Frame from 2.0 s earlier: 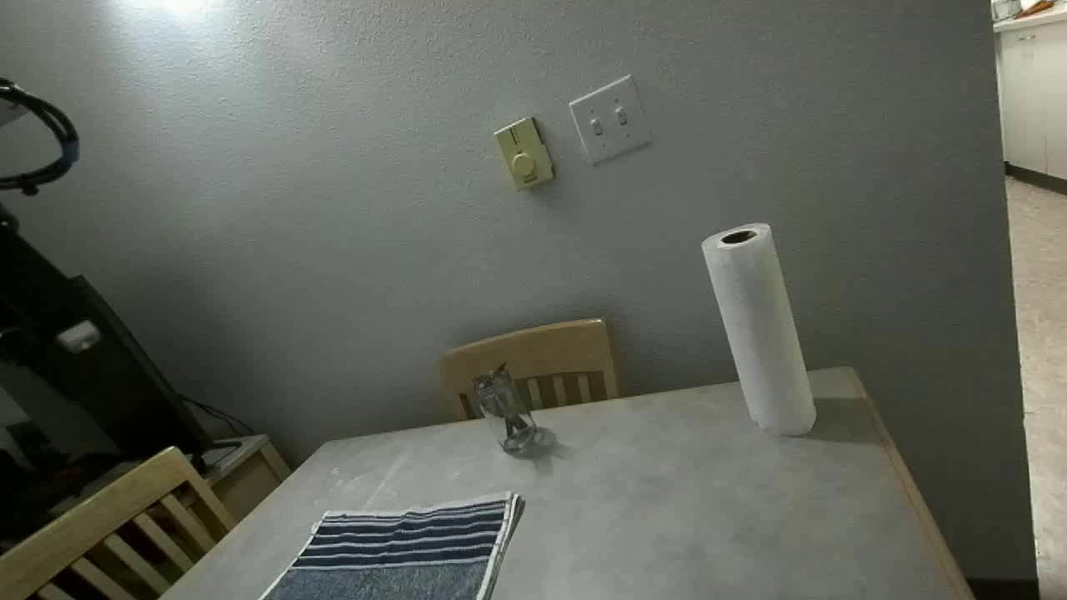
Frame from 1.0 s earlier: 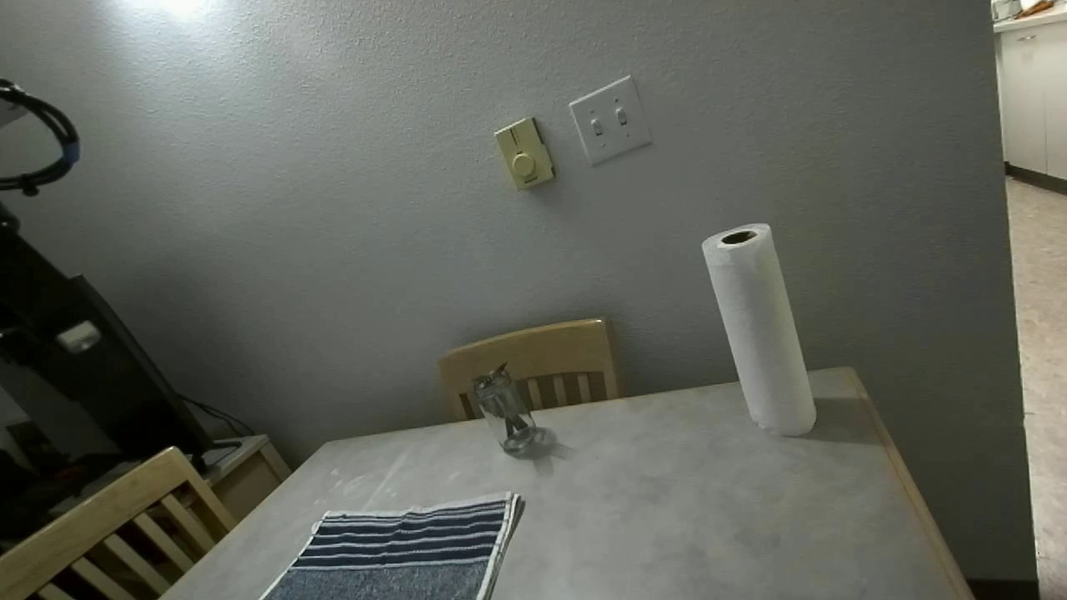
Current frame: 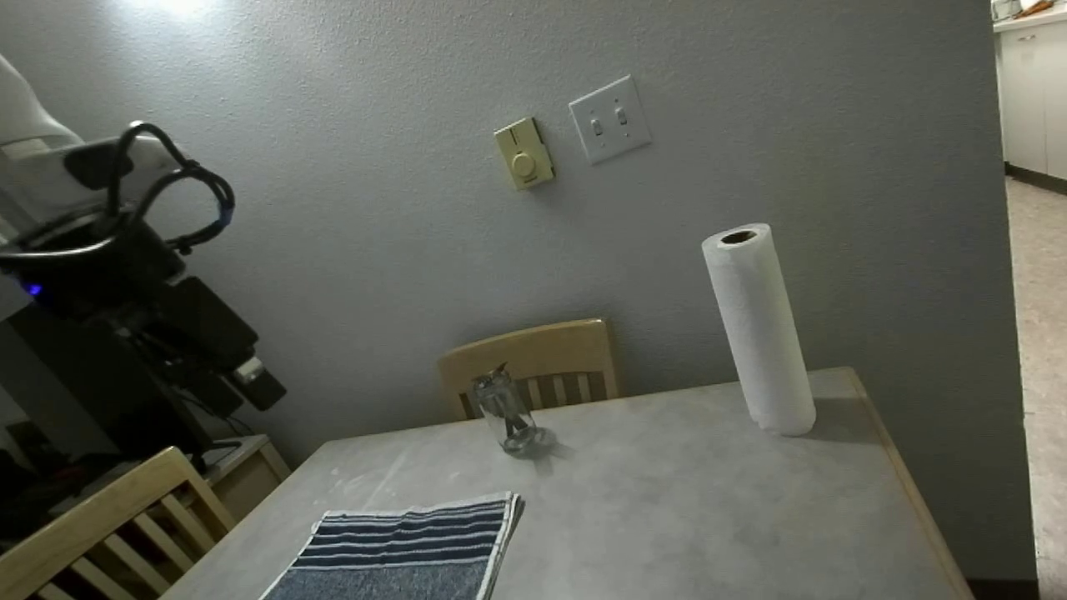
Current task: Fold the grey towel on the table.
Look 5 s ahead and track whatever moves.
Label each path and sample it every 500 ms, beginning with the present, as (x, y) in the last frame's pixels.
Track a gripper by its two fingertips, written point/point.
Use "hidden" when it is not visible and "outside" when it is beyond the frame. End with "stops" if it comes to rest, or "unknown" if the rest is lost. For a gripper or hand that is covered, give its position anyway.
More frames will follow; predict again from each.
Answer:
black robot gripper: (273, 400)/(227, 410) (281, 405)/(234, 414) (329, 399)/(280, 409) (391, 414)/(338, 420) (448, 447)/(390, 445) (452, 450)/(396, 447) (471, 467)/(426, 455) (488, 480)/(448, 463) (488, 480)/(448, 463) (481, 480)/(445, 463) (469, 508)/(437, 487)

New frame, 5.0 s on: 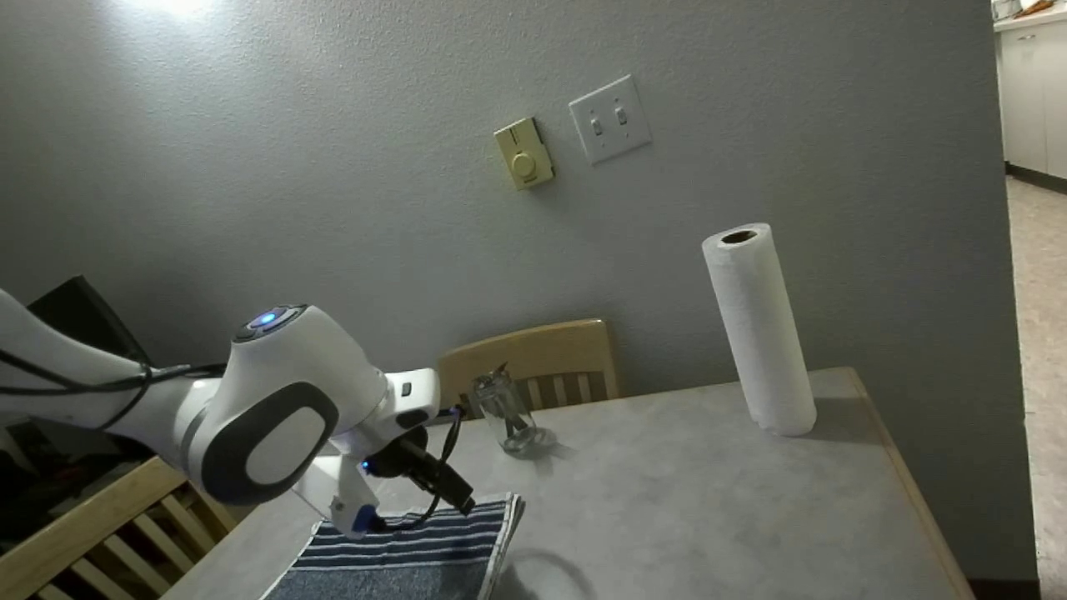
black robot gripper: (469, 508)/(437, 487) (470, 502)/(421, 490) (472, 523)/(415, 520) (473, 547)/(409, 553) (518, 560)/(452, 577) (515, 563)/(449, 564) (521, 565)/(458, 558) (516, 564)/(457, 552) (506, 561)/(459, 551) (492, 556)/(474, 552) (487, 549)/(479, 547)

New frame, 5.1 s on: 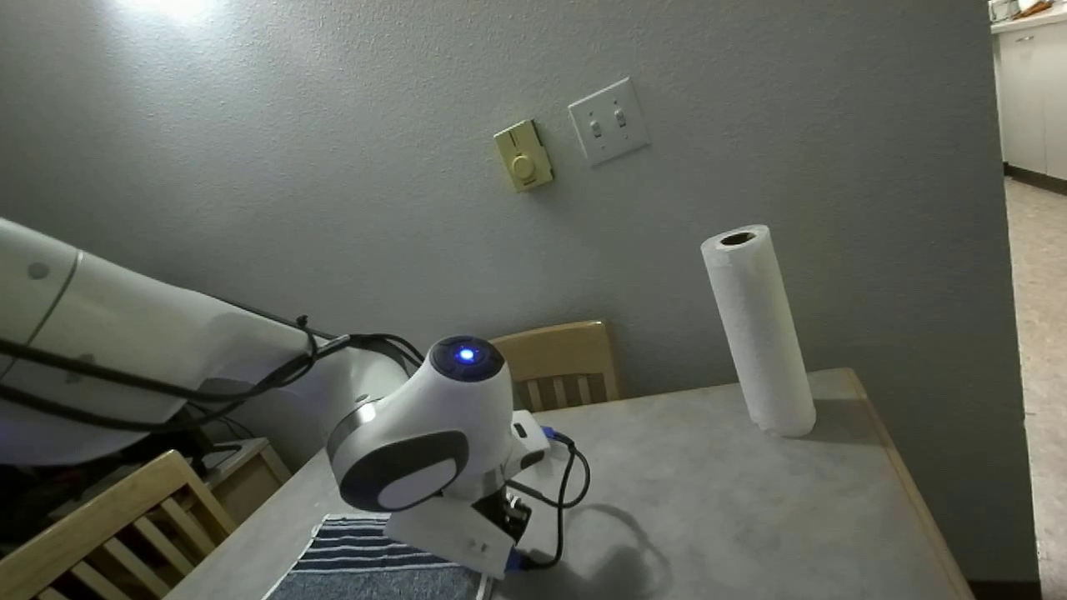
grey striped towel: (398, 557) (398, 556) (396, 554) (393, 548) (388, 540) (382, 536) (377, 535) (369, 537) (363, 537) stops
black robot gripper: (487, 547)/(480, 545) (485, 544)/(479, 543) (477, 525)/(470, 525) (462, 506)/(455, 506) (433, 484)/(426, 484) (408, 475)/(401, 475) (387, 472)/(380, 472) (371, 475)/(364, 475) (355, 479)/(348, 479) (343, 482)/(337, 482) (344, 483)/(337, 483)

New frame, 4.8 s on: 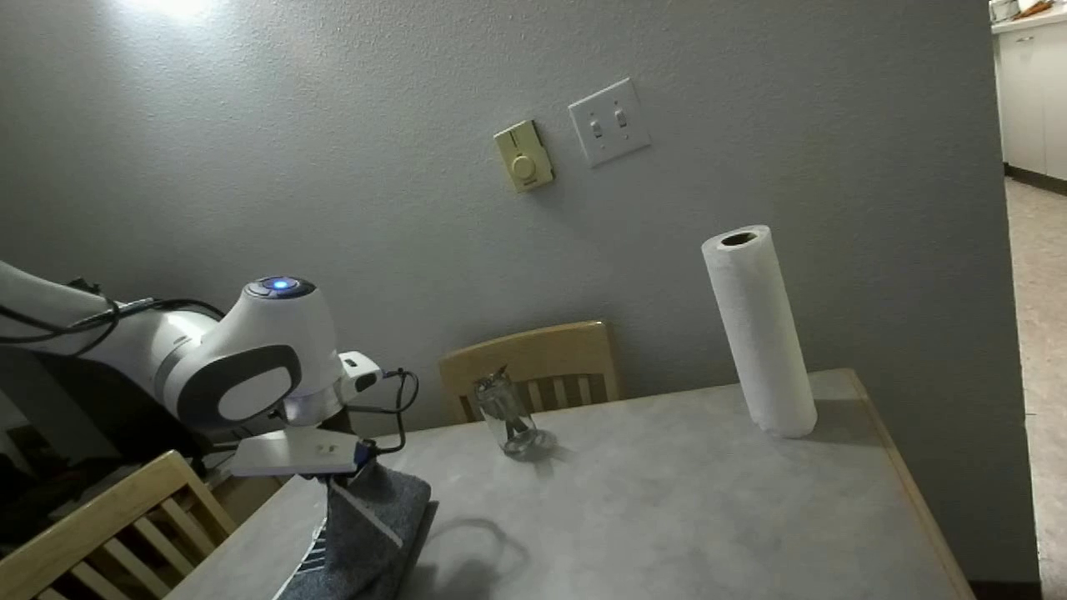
grey striped towel: (358, 537) (358, 537) (350, 535) (348, 542) (345, 548) (342, 553) (336, 552) (334, 552) (332, 553) (327, 554) (322, 555)
black robot gripper: (343, 483)/(337, 483) (344, 483)/(337, 483) (322, 480)/(315, 480) (321, 498)/(315, 498) (321, 517)/(314, 517) (318, 530)/(312, 530) (310, 524)/(303, 524) (310, 524)/(303, 524) (311, 525)/(305, 525) (304, 527)/(297, 527) (302, 523)/(290, 523)

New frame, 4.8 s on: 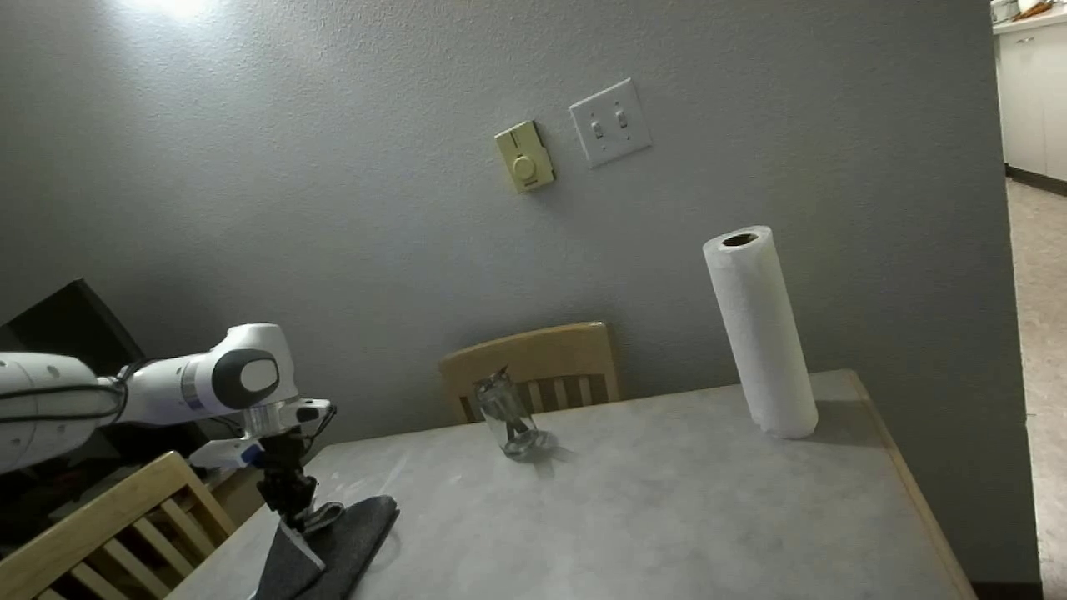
black robot gripper: (298, 527)/(292, 527) (307, 519)/(286, 518) (317, 510)/(286, 509) (330, 503)/(312, 499) (336, 504)/(328, 494) (327, 508)/(322, 498) (326, 510)/(321, 500) (311, 520)/(306, 509) (308, 537)/(303, 524) (307, 548)/(302, 533) (276, 555)/(278, 537)

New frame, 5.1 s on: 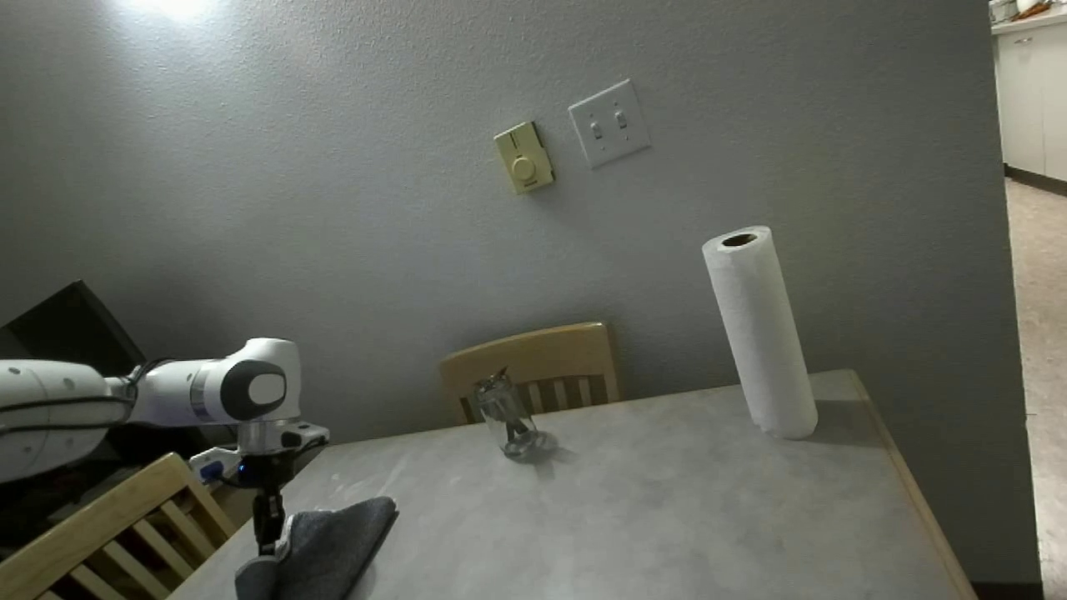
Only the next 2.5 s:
black robot gripper: (267, 557)/(272, 538) (229, 587)/(245, 560) (218, 587)/(237, 562) (225, 553)/(239, 527) (220, 528)/(229, 502) (218, 518)/(227, 492)

